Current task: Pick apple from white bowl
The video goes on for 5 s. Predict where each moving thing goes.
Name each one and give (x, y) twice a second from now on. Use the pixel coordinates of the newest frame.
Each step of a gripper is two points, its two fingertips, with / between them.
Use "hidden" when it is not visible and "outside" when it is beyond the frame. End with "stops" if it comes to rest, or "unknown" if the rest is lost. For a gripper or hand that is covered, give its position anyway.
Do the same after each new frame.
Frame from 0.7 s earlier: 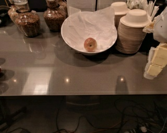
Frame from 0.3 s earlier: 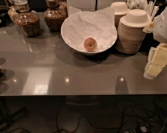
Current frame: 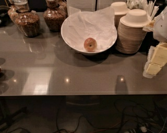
robot gripper: (147, 76)/(144, 29) (135, 66)/(140, 21) (121, 56)/(129, 14) (107, 47)/(115, 10) (98, 44)/(106, 12) (94, 42)/(100, 17) (93, 43)/(97, 22) (91, 46)/(94, 27) (88, 50)/(91, 31) (88, 51)/(89, 37) (89, 51)/(90, 38)

